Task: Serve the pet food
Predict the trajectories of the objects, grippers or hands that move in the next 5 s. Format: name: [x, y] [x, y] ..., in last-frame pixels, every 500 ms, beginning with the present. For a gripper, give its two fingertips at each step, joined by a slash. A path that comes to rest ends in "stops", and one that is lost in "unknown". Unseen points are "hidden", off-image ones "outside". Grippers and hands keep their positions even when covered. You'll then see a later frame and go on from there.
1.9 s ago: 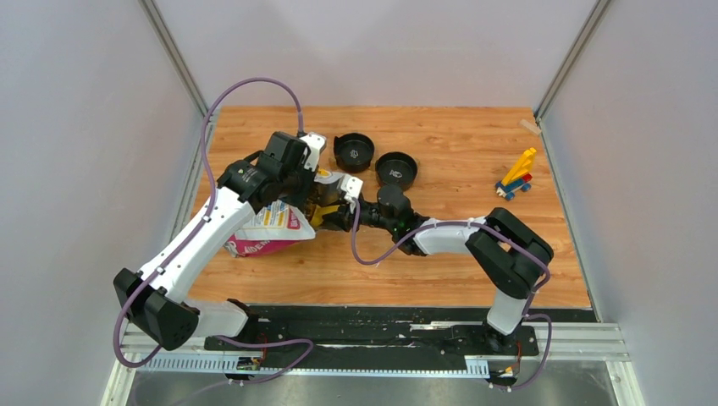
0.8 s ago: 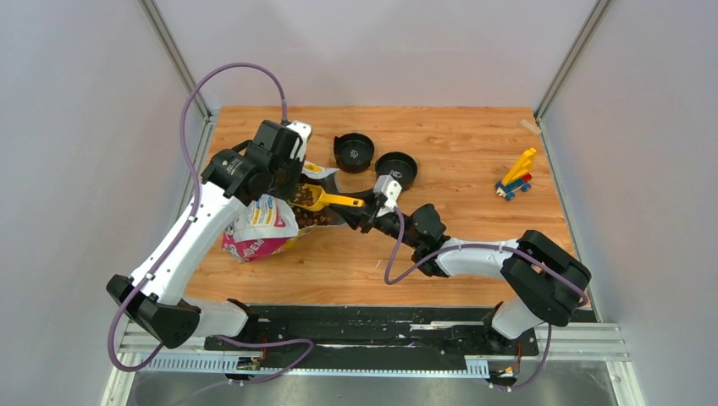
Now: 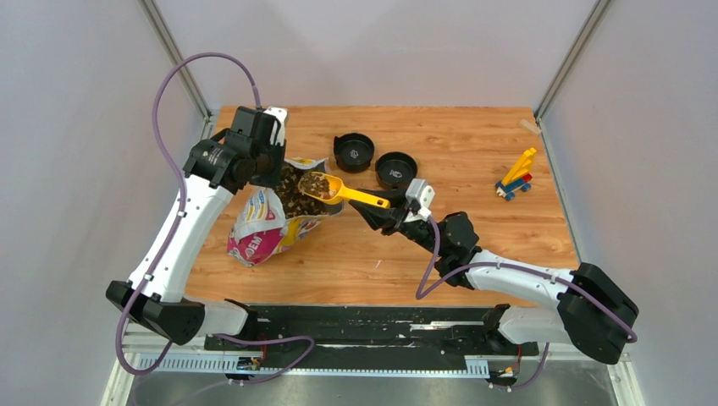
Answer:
yellow scoop: [335, 191] [342, 184] [347, 174] [363, 160] [392, 145] [400, 158] [408, 171] [407, 169] [405, 167] [388, 144] [351, 179]
robot's right gripper: [349, 201]/[354, 193] [355, 193]/[360, 186] [359, 186]/[364, 179] [375, 169]/[381, 163] [407, 154]/[413, 149] [415, 163]/[421, 159] [414, 172]/[420, 169] [412, 167]/[418, 163] [409, 161]/[415, 157] [396, 151]/[401, 144] [360, 191]/[361, 183]

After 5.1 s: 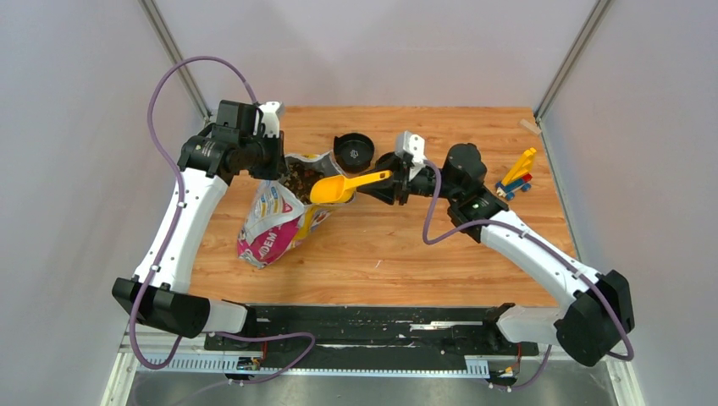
yellow scoop: [343, 186] [313, 198] [303, 204] [310, 190] [322, 182] [334, 182] [333, 195] [322, 197] [321, 195] [330, 187] [338, 180]
robot's left gripper: [291, 174]/[291, 174] [293, 175]/[293, 175] [292, 175]/[292, 175] [288, 172]/[288, 172] [278, 170]/[278, 170] [275, 171]/[275, 171] [295, 169]/[295, 169] [308, 170]/[308, 170] [303, 168]/[303, 168] [293, 163]/[293, 163] [281, 160]/[281, 160]
robot's right gripper: [355, 189]/[357, 180] [318, 201]/[318, 194] [306, 207]/[306, 199] [320, 191]/[322, 184] [338, 185]/[340, 177] [351, 183]/[353, 176] [348, 197]/[350, 190] [328, 199]/[330, 192] [331, 199]/[332, 193] [348, 193]/[349, 187] [357, 183]/[359, 176]

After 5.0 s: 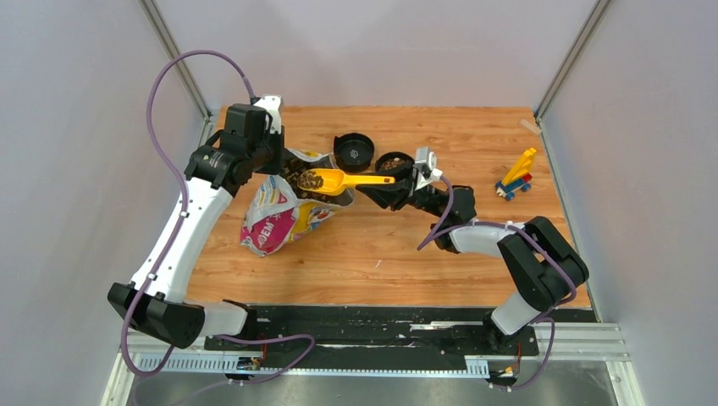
yellow scoop: [338, 181] [352, 166] [368, 148] [373, 147] [371, 148] [370, 147] [370, 142] [373, 137] [365, 158] [337, 193] [315, 200]
robot's left gripper: [282, 160]/[282, 160] [274, 158]/[274, 158] [266, 156]/[266, 156] [267, 156]/[267, 156] [267, 156]/[267, 156] [267, 156]/[267, 156] [267, 156]/[267, 156] [275, 158]/[275, 158] [291, 163]/[291, 163] [299, 167]/[299, 167] [300, 167]/[300, 167]
robot's right gripper: [357, 184]/[359, 177] [367, 175]/[369, 168] [387, 157]/[390, 150] [390, 151]/[394, 147] [384, 149]/[388, 145] [379, 151]/[383, 147] [373, 149]/[377, 143] [379, 130]/[384, 124] [384, 166]/[386, 157] [346, 184]/[348, 177] [316, 201]/[317, 194]

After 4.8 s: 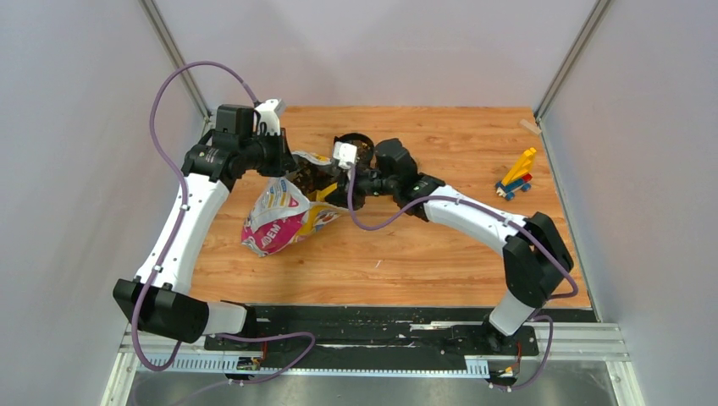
yellow scoop: [316, 200] [312, 201] [321, 191] [333, 178] [349, 161] [367, 145] [370, 144] [372, 142] [374, 139] stops
robot's left gripper: [300, 167]/[300, 167] [299, 167]/[299, 167] [296, 165]/[296, 165] [289, 163]/[289, 163] [283, 160]/[283, 160] stops
robot's right gripper: [325, 199]/[327, 192] [316, 202]/[317, 196] [332, 195]/[333, 188] [352, 181]/[354, 173] [367, 174]/[370, 166] [389, 150]/[393, 144] [385, 150]/[389, 146] [382, 146]/[386, 141] [375, 153]/[378, 147] stops

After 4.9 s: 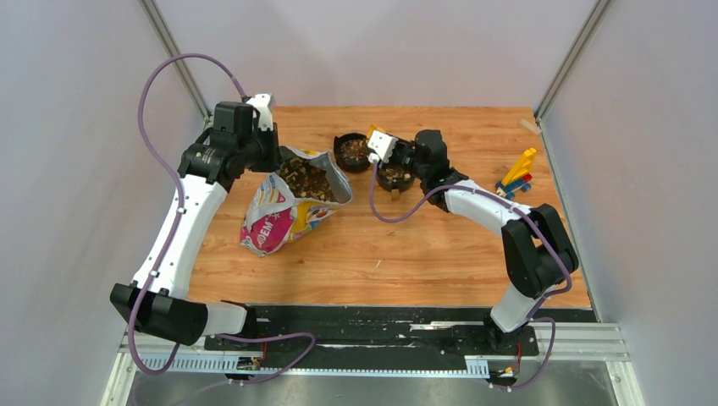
yellow scoop: [376, 135] [374, 136] [371, 147] [358, 172] [334, 192] [323, 195] [327, 187] [331, 180] [334, 173] [331, 178] [320, 192]
robot's right gripper: [376, 147]/[379, 140] [374, 149]/[377, 142] [393, 139]/[398, 131] [382, 187]/[382, 178] [340, 188]/[340, 180] [324, 203]/[323, 195] [319, 202]/[318, 195] [346, 183]/[345, 175] [356, 168]/[356, 161] [353, 174]/[353, 166] [336, 187]/[336, 180]

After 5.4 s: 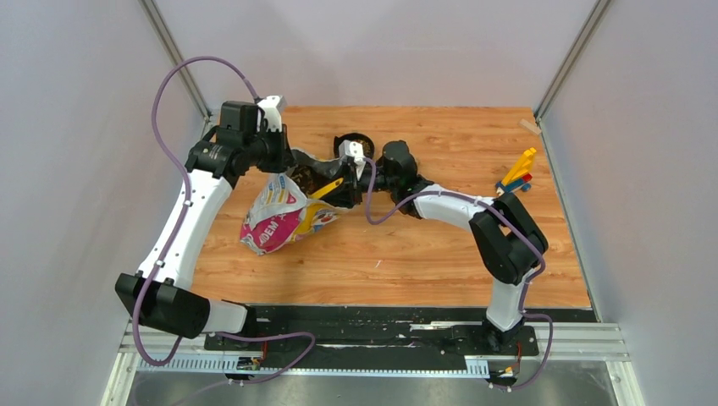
yellow scoop: [311, 200] [319, 184] [327, 170] [331, 161] [339, 151] [366, 130] [392, 130] [407, 144] [416, 153] [418, 158] [421, 159]
robot's left gripper: [297, 163]/[297, 163] [292, 159]/[292, 159] [285, 157]/[285, 157] [278, 156]/[278, 156] stops
robot's right gripper: [318, 200]/[318, 193] [334, 180]/[334, 174] [347, 164]/[347, 157] [352, 156]/[352, 150] [361, 148]/[360, 142] [389, 127]/[390, 121] [413, 126]/[414, 121] [424, 142]/[425, 137] [432, 148]/[433, 145] stops

